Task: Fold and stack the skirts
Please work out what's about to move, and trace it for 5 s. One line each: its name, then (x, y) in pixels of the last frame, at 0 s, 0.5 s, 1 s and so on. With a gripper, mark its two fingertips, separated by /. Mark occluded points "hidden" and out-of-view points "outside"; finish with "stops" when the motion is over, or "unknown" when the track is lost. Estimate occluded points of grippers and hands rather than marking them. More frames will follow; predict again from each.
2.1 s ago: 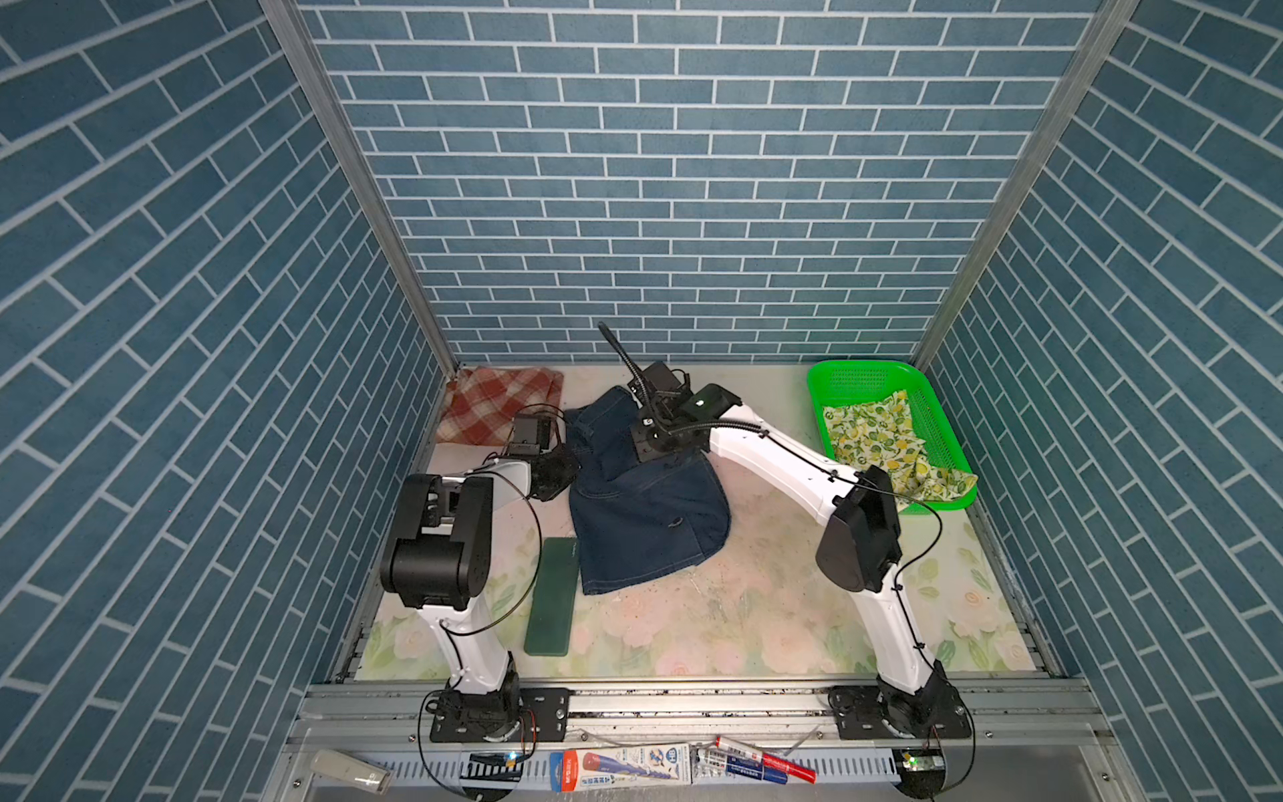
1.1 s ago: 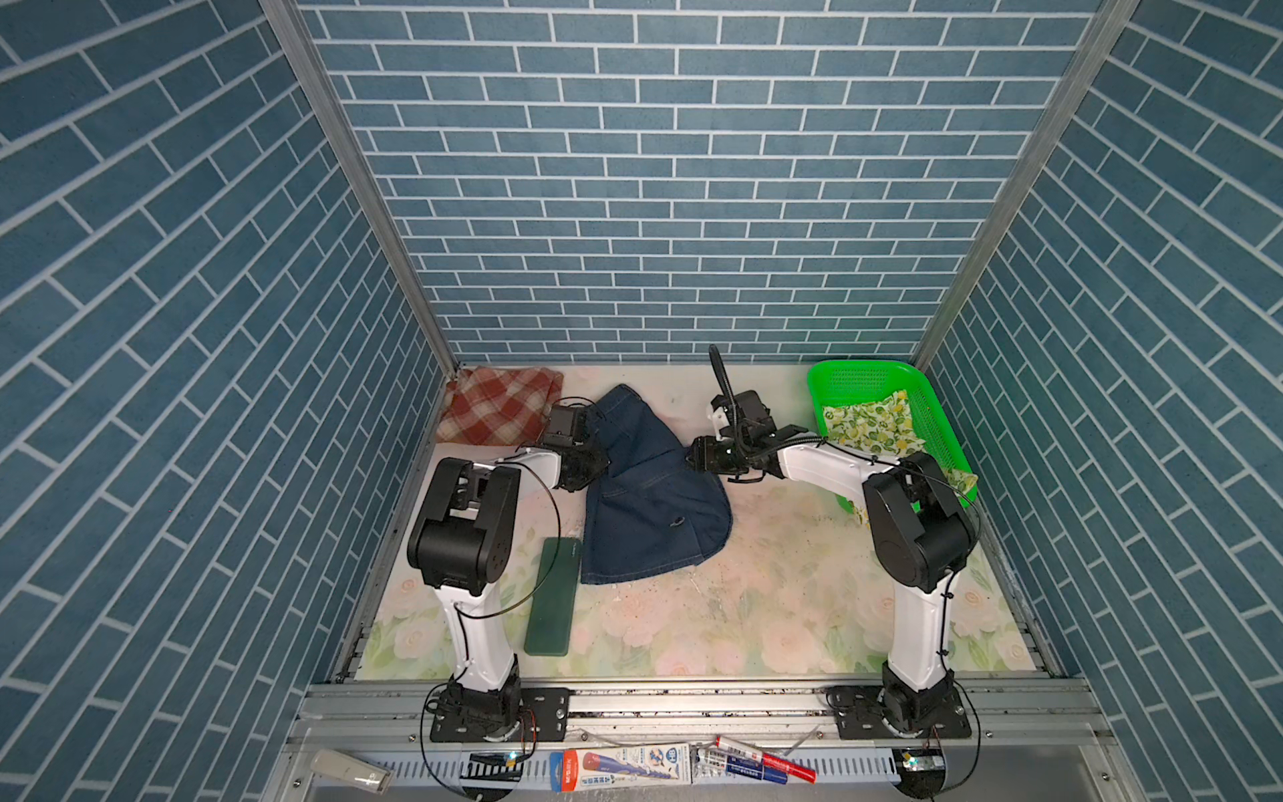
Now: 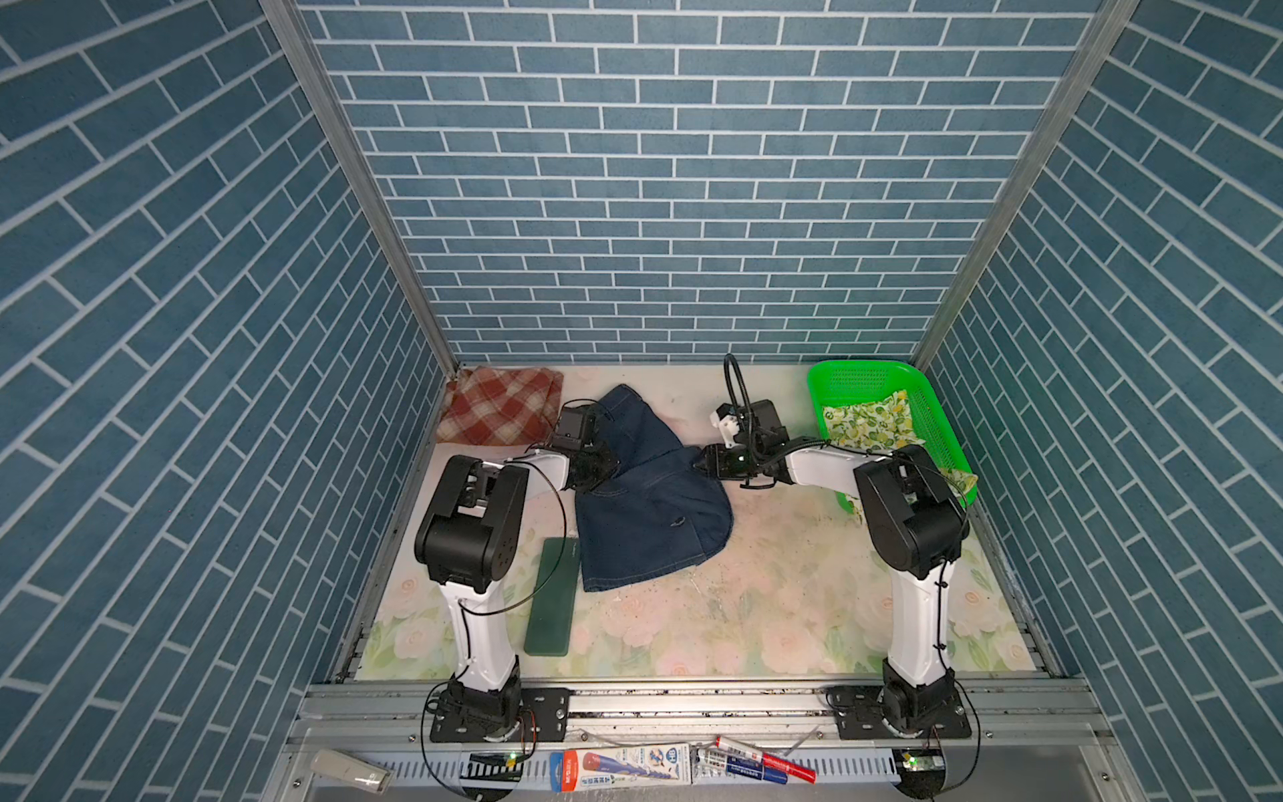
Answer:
dark blue denim skirt: (645, 497) (662, 487) (683, 474) (668, 481) (668, 481) (680, 481) (687, 485) (705, 487) stops
left gripper: (615, 471)/(613, 461) (625, 467)/(623, 459) (637, 469)/(636, 460) (610, 462)/(609, 450) (611, 443)/(607, 427) (629, 471)/(628, 461) (663, 491)/(661, 481) (704, 500)/(702, 490) (655, 485)/(652, 474) (618, 474)/(614, 462) (614, 471)/(610, 459)
right gripper: (698, 465)/(700, 453) (736, 445)/(736, 435) (753, 420)/(753, 410) (718, 521)/(712, 511) (726, 521)/(716, 503) (708, 481)/(704, 463) (711, 472)/(709, 454) (726, 431)/(725, 411) (754, 444)/(752, 421) (776, 471)/(774, 446) (786, 496)/(785, 470)

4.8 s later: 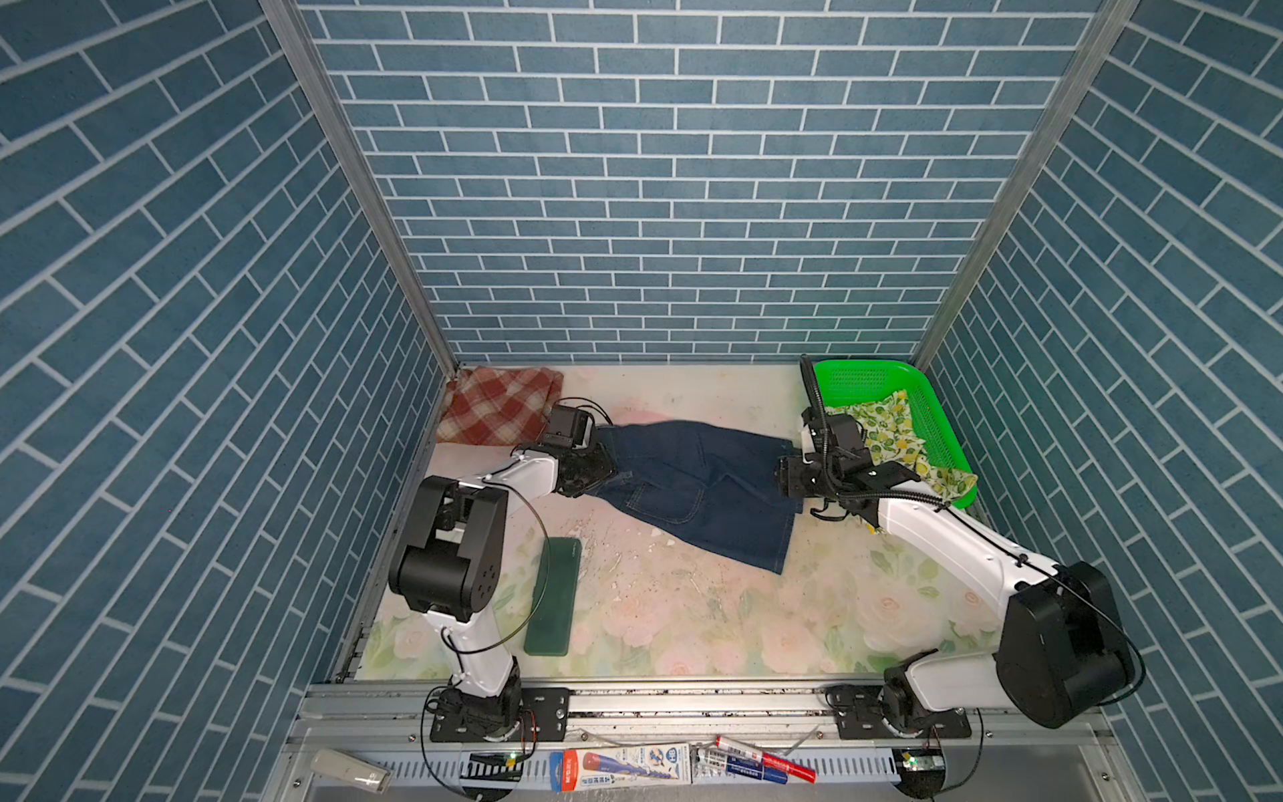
dark blue denim skirt: (708, 487) (708, 487) (705, 487) (702, 487) (694, 483) (693, 484) (689, 486) (679, 471) (677, 458) stops
left gripper: (613, 473)/(609, 461) (615, 469)/(611, 457) (617, 451)/(614, 442) (619, 440)/(617, 432) (607, 413)/(605, 405) (588, 427)/(586, 419) (581, 462)/(579, 454) (579, 466)/(577, 458) (579, 440)/(577, 432) (573, 429)/(571, 421) (568, 448)/(566, 440)
right gripper: (784, 489)/(782, 463) (788, 503)/(788, 477) (791, 509)/(791, 486) (790, 506)/(792, 489) (790, 483)/(792, 473) (798, 492)/(799, 482) (786, 531)/(786, 519) (770, 499)/(770, 487) (773, 456)/(773, 444) (780, 427)/(780, 416) (779, 449)/(779, 439)

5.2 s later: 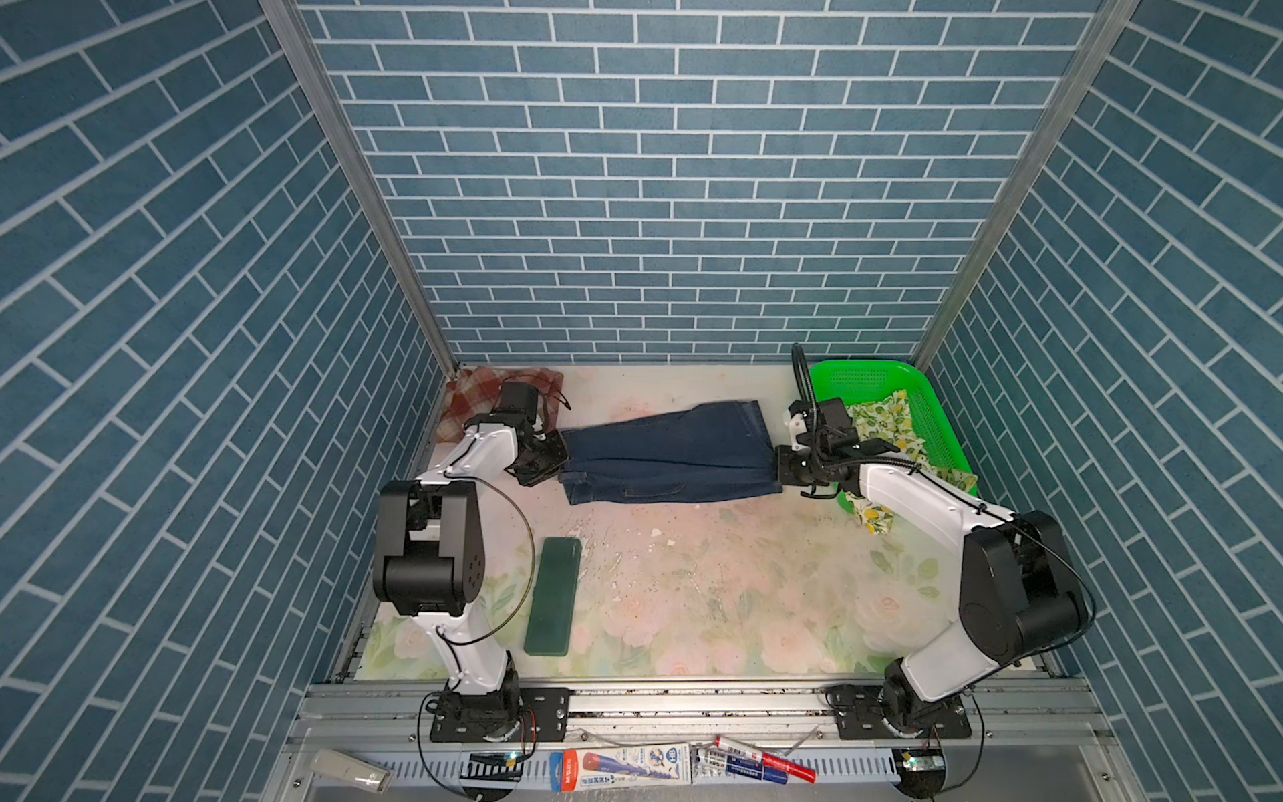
dark blue denim skirt: (680, 457) (676, 459) (676, 459) (676, 459) (675, 456) (674, 451) (677, 448) (693, 454) (700, 457) (707, 456) (714, 455)
left gripper: (567, 461)/(565, 453) (571, 478)/(569, 470) (577, 475)/(575, 467) (584, 467)/(582, 459) (583, 450)/(581, 442) (588, 433)/(588, 426) (619, 423)/(625, 419) (684, 425)/(691, 421) (708, 433)/(716, 431) (736, 438)/(740, 426) (744, 437)/(746, 415)
right gripper: (776, 469)/(776, 459) (774, 489)/(774, 479) (771, 480)/(771, 469) (768, 463)/(768, 451) (763, 455)/(765, 443) (757, 450)/(759, 438) (749, 451)/(751, 439) (746, 465)/(750, 453) (746, 465)/(750, 453) (756, 466)/(761, 453) (764, 467)/(770, 453)

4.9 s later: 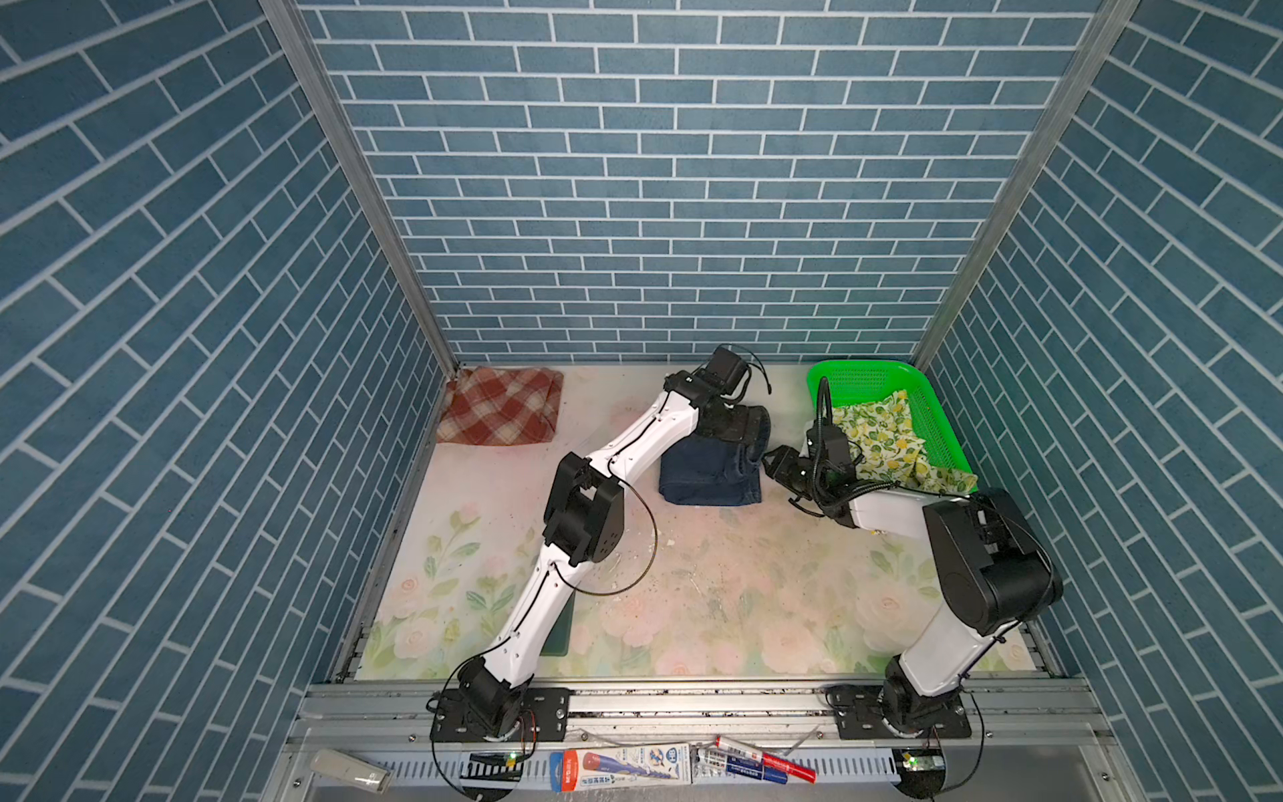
left gripper: (758, 441)/(760, 421) (690, 419)/(692, 391) (680, 439)/(678, 423) (679, 437)/(677, 421) (678, 436)/(676, 420) (666, 431)/(662, 410) (648, 425)/(639, 395) (654, 430)/(648, 403) (661, 434)/(658, 411) (668, 439)/(668, 419) (690, 439)/(688, 425)
right gripper: (764, 467)/(770, 453) (764, 467)/(770, 453) (762, 445)/(768, 429) (753, 445)/(757, 430) (743, 445)/(746, 431) (732, 435)/(733, 423) (718, 419)/(720, 409) (729, 432)/(731, 422) (740, 444)/(742, 433) (752, 455)/(754, 445) (752, 455)/(754, 445)

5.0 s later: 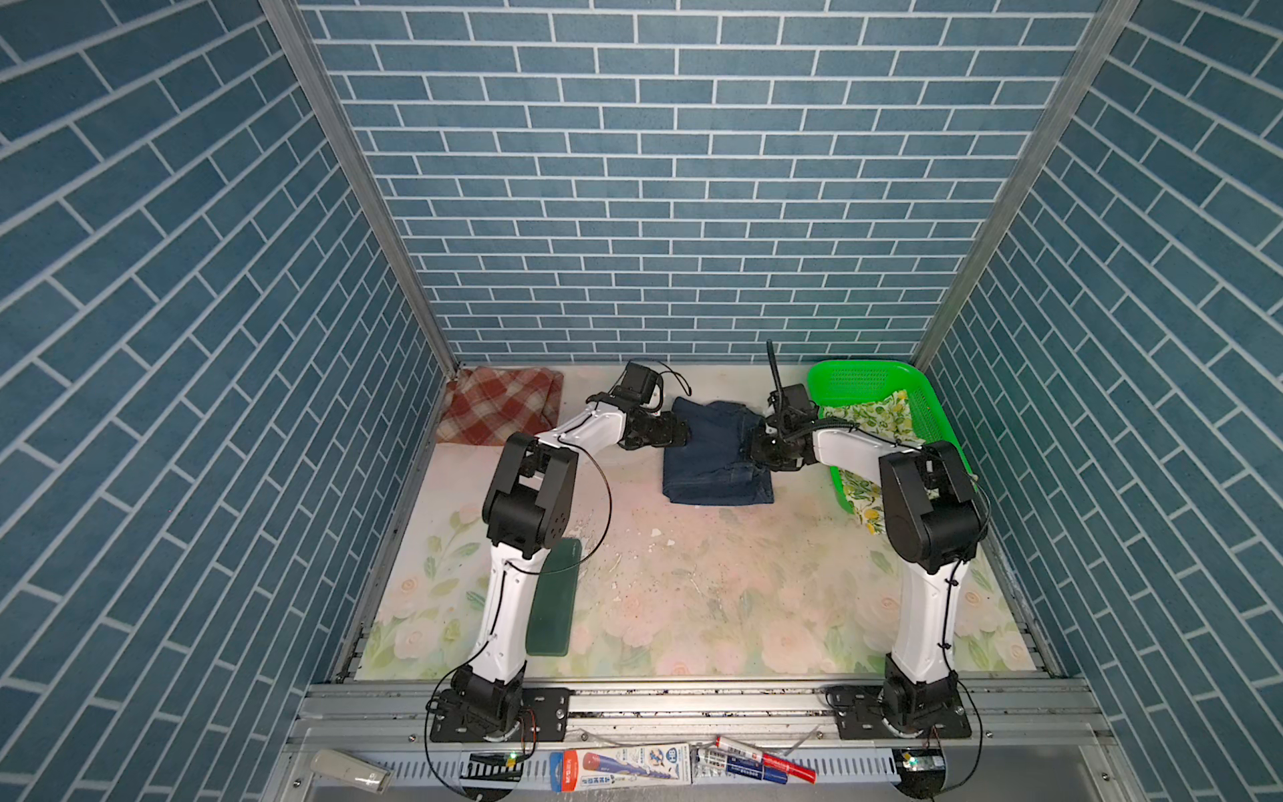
dark blue denim skirt: (716, 453) (716, 453) (718, 455) (711, 465) (709, 467) (708, 467) (708, 467) (709, 465) (670, 431) (621, 389) (571, 347)
left gripper: (690, 439)/(688, 425) (704, 419)/(698, 399) (698, 419)/(694, 409) (683, 427)/(680, 417) (682, 429)/(679, 418) (683, 427)/(679, 415) (684, 426)/(680, 413) (689, 429)/(686, 418) (654, 401)/(651, 391) (609, 367)/(606, 356) (564, 332)/(560, 322)
right gripper: (752, 455)/(754, 445) (752, 455)/(754, 445) (752, 455)/(754, 445) (753, 440)/(755, 422) (743, 443)/(749, 427) (736, 448)/(745, 436) (740, 449)/(747, 437) (745, 449)/(751, 437) (740, 445)/(745, 432) (734, 439)/(737, 426) (727, 434)/(729, 420)

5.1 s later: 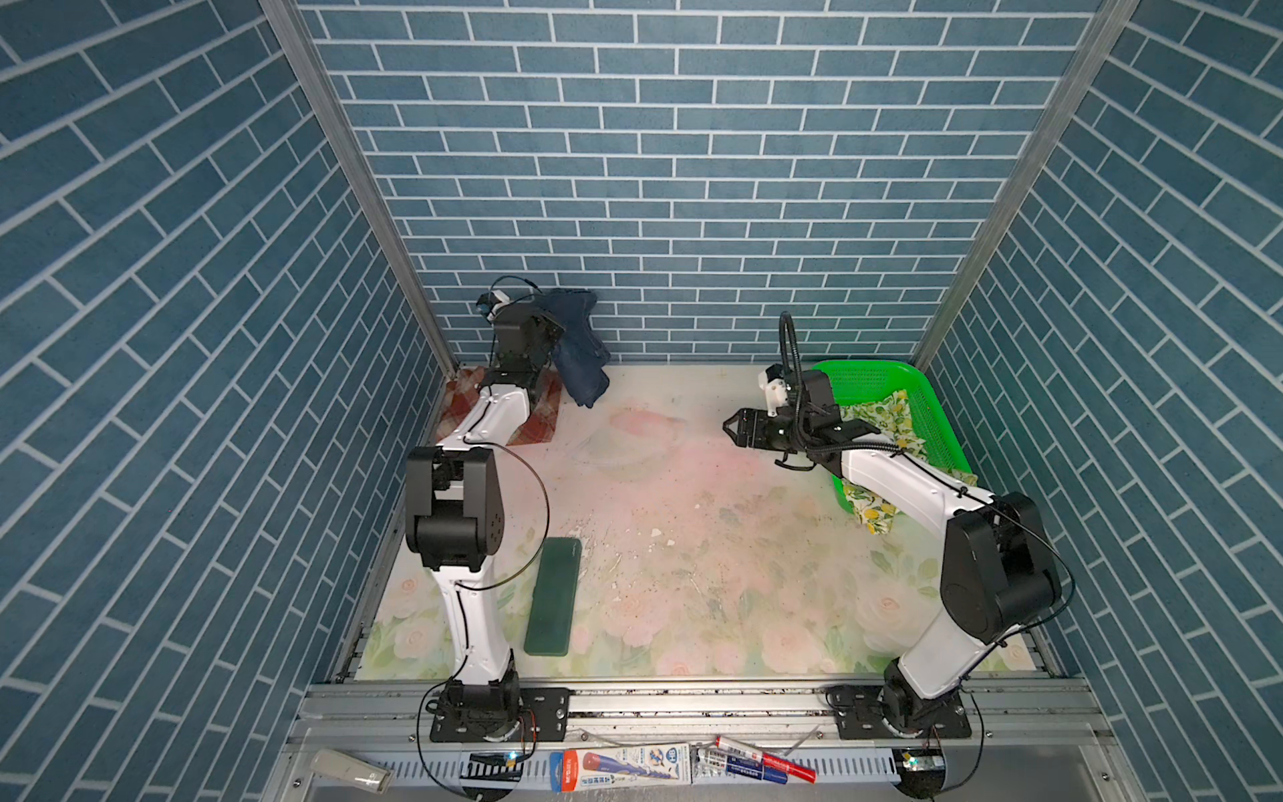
dark blue denim skirt: (561, 339) (529, 334) (516, 333) (510, 344) (507, 389) (507, 397) stops
left gripper: (555, 325)/(551, 315) (531, 324)/(527, 314) (515, 323)/(511, 313) (502, 334)/(498, 324) (487, 379)/(483, 368) (485, 388)/(482, 375) (503, 394)/(501, 379) (599, 391)/(599, 367) (670, 462)/(689, 431) (689, 496)/(717, 470) (686, 491)/(714, 463)
right gripper: (726, 433)/(728, 419) (722, 434)/(724, 420) (720, 437)/(722, 423) (720, 437)/(722, 423) (721, 436)/(723, 421) (728, 429)/(731, 412) (749, 423)/(754, 404) (828, 421)/(836, 397) (856, 461)/(865, 441) (870, 484)/(879, 469) (868, 479)/(874, 469)

